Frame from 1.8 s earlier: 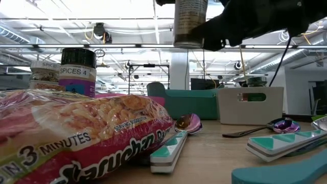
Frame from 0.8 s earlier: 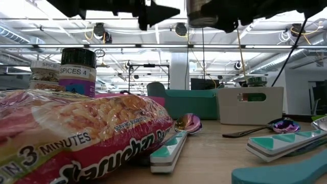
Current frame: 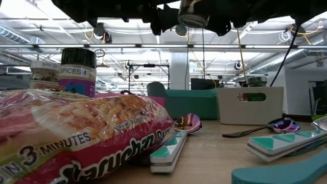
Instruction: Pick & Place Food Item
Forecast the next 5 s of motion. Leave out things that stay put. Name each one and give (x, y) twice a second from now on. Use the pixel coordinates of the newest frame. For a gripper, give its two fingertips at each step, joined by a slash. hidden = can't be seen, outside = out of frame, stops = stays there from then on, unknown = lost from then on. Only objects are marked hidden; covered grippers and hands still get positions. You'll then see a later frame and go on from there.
clear jar of brown spice: (196, 1) (194, 4) (193, 12) (192, 20) (202, 34) (217, 46) (226, 65) (230, 87) (230, 99) stops
robot's left gripper: (195, 13)/outside (198, 11)/outside (195, 26)/(198, 13) (194, 32)/(197, 21) (193, 35)/(197, 23) (180, 19)/(184, 7) (179, 28)/(182, 19) stops
robot's right gripper: (197, 11)/(192, 22) (199, 20)/(194, 31) outside/(210, 12) (193, 5)/(188, 17) (197, 12)/(195, 21) (213, 24)/(213, 29) (220, 53)/(222, 56) (223, 73)/(226, 74) (225, 84)/(227, 84) (223, 80)/(227, 80) (231, 25)/(225, 38)

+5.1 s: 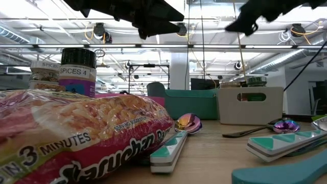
white-capped spice jar: (44, 95) (44, 95) (44, 95) (44, 95) (44, 95) (44, 95) (47, 95) (54, 95) (56, 95) (60, 95) (68, 95)
robot's left gripper: (179, 29)/(182, 18) (178, 31)/(182, 18) (139, 36)/(137, 21) (72, 70)/(64, 63) (51, 67)/(43, 62) (24, 125)/(9, 122) (35, 111)/(14, 106) (53, 98)/(38, 92) (58, 93)/(38, 82) (65, 91)/(47, 80) (72, 96)/(54, 90)
robot's right gripper: (240, 9)/(227, 27) outside/(230, 9) outside/(229, 12) stops

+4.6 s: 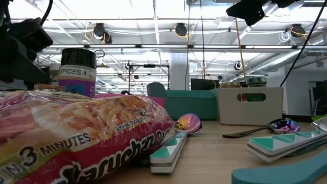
white-capped spice jar: (61, 95) (70, 95) (80, 95) (88, 95) (88, 95) (88, 95) (87, 95) (88, 94) (103, 70) (137, 28) (178, 53)
robot's left gripper: (66, 91)/(49, 80) (74, 99)/(59, 93) (85, 99)/(75, 96) (88, 99)/(82, 98) (89, 100)/(83, 94) (99, 90)/(91, 86) (97, 100)/(88, 99) (97, 104)/(89, 105) (112, 78)/(109, 75) (148, 31)/(147, 25) (188, 65)/(189, 64)
robot's right gripper: outside/(229, 13) outside/(229, 13) outside/(229, 13) outside/(229, 13) outside/(229, 13) outside/(229, 13) outside/(229, 13) outside/(229, 17) outside/(229, 16) outside/(226, 6) (229, 4)/(221, 20)

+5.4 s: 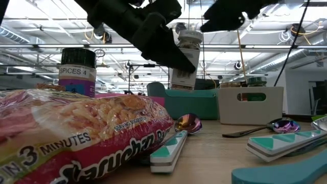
white-capped spice jar: (186, 61) (185, 62) (184, 62) (184, 62) (184, 62) (184, 61) (187, 46) (208, 51) (224, 64) (228, 82) (230, 98)
robot's left gripper: (192, 69)/(193, 68) (190, 71)/(191, 71) (190, 71)/(191, 70) (190, 71)/(191, 70) (190, 71)/(191, 70) (191, 70)/(192, 68) (192, 57)/(194, 53) (174, 18)/(174, 2) (176, 36)/(178, 25) stops
robot's right gripper: (206, 21)/(203, 32) (192, 47)/(191, 54) (194, 44)/(191, 52) (193, 46)/(191, 51) (193, 45)/(190, 50) (193, 44)/(190, 50) (200, 38)/(197, 44) (219, 40)/(219, 43) (228, 49)/(232, 51) (233, 71)/(237, 72) (232, 80)/(236, 81)

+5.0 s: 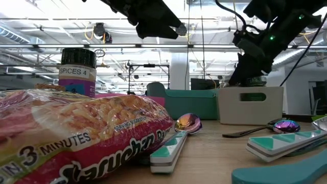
robot's left gripper: (177, 36)/(179, 25) (177, 36)/(179, 25) (177, 36)/(179, 25) (177, 36)/(178, 26) (176, 36)/(178, 27) (172, 33)/(172, 17) (101, 20)/outside (97, 25)/(77, 10) (97, 50)/(83, 42) (92, 52)/(76, 42) (92, 52)/(77, 40)
robot's right gripper: (232, 80)/(236, 81) (232, 84)/(236, 85) (232, 84)/(237, 85) (228, 72)/(232, 74) (227, 30)/(225, 37) outside/(228, 11) (235, 1)/(229, 13) (234, 7)/(228, 18) stops

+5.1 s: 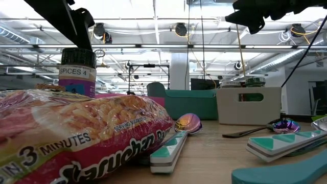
purple spice jar with black cap: (77, 91) (77, 91) (77, 91) (77, 91) (81, 91) (81, 91) (81, 91) (81, 91) (82, 91) (89, 91) (103, 94)
robot's left gripper: (91, 52)/(74, 38) (103, 42)/(83, 20) (94, 57)/(79, 32) (87, 61)/(63, 52) (75, 39)/(49, 34) (66, 21)/outside (71, 33)/outside (74, 80)/(52, 68) (86, 89)/(62, 82) (111, 89)/(90, 88) (118, 97)/(113, 97)

